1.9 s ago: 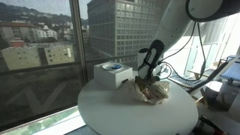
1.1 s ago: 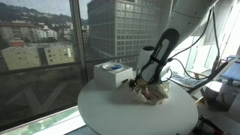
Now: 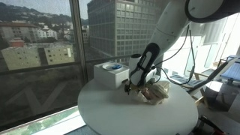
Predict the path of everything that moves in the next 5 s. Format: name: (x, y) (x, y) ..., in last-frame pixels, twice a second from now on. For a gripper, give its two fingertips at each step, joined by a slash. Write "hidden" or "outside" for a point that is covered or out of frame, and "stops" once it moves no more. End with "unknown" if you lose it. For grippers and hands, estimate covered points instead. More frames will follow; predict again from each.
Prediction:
gripper: (138, 92)/(129, 95) (136, 98)/(131, 99) (136, 100)/(135, 100) (138, 96)/(137, 95) (140, 91)/(139, 90) (139, 96)/(135, 96) (140, 93)/(131, 93) (141, 92)/(133, 92) (143, 90)/(134, 91) (140, 95)/(131, 96) (139, 99)/(130, 99)

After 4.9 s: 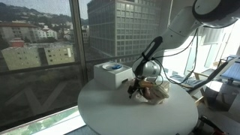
gripper: (139, 98)/(130, 99) (134, 101)/(129, 100) (134, 101)/(133, 101) (134, 98)/(133, 97) (134, 90)/(133, 89) (137, 82)/(137, 81) (140, 76)/(139, 75) (142, 72)/(142, 72) (143, 78)/(140, 77) (156, 79)/(148, 77) (165, 81)/(154, 80)

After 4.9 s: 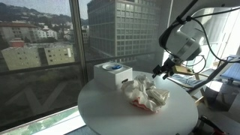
gripper: (163, 79)/(153, 78) (171, 92)/(159, 92) (176, 101)/(163, 101) (172, 98)/(160, 97) (172, 96)/(160, 96) (176, 93)/(163, 94) (172, 90)/(160, 91) (173, 93)/(161, 94) (171, 96)/(165, 96) (171, 96)/(170, 97) (174, 97)/(173, 97)

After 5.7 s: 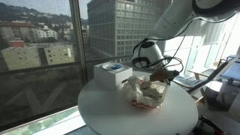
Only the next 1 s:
gripper: (170, 84)/(169, 84) (175, 78)/(174, 78) (172, 76)/(169, 76)

